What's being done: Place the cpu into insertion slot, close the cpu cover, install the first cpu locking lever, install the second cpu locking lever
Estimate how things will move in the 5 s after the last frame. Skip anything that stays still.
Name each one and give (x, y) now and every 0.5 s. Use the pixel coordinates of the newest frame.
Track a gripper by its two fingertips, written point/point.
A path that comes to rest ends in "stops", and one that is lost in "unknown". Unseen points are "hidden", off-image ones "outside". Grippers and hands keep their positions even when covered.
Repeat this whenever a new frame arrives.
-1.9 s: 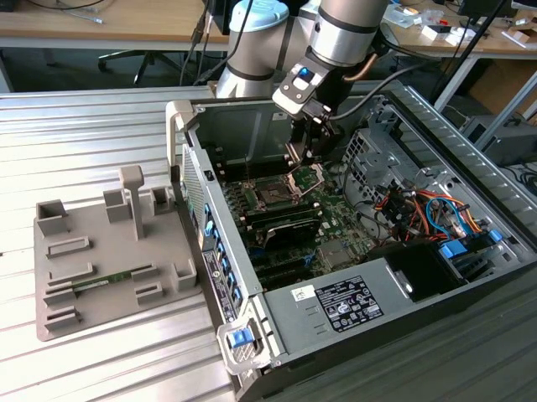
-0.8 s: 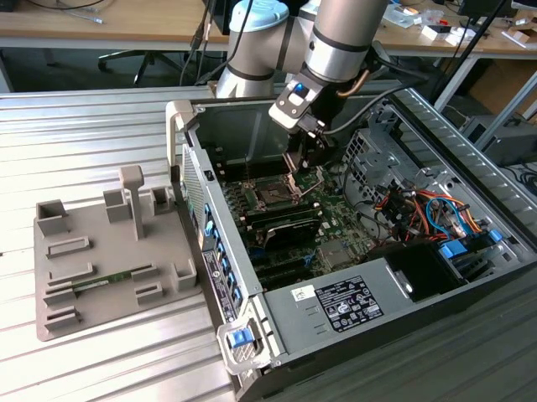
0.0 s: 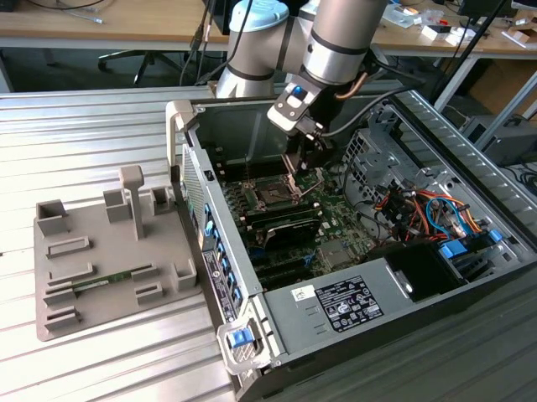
square CPU chip: (297, 162) (295, 165) (294, 171) (293, 172) (292, 173) (291, 173) stops
gripper: (301, 172)/(292, 154) (300, 173)/(290, 155) (297, 180)/(288, 162) (297, 180)/(288, 163) (296, 183)/(287, 165) (296, 183)/(286, 165) (295, 184)/(286, 166) stops

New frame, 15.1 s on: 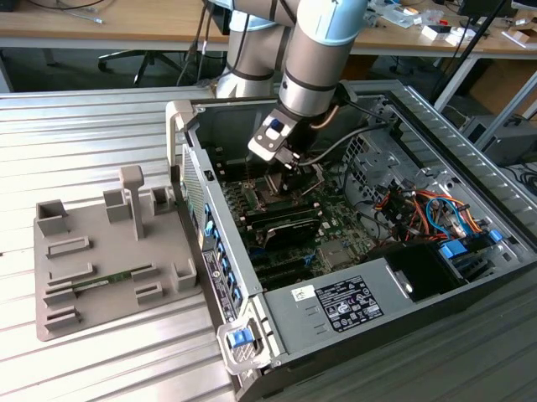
gripper: (284, 192)/(274, 174) (282, 193)/(273, 176) (281, 195)/(271, 178) (279, 197)/(270, 179) (278, 198)/(269, 181) stops

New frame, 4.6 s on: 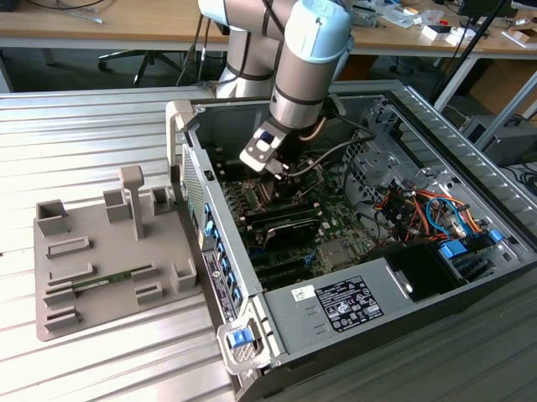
gripper: (276, 199)/(267, 182) (276, 200)/(267, 183) (276, 200)/(267, 183) (276, 200)/(267, 183) (277, 201)/(266, 181) (277, 201)/(266, 181) (278, 199)/(267, 179) (278, 196)/(268, 177) (276, 193)/(269, 181) (273, 189)/(272, 186) (273, 188)/(273, 188)

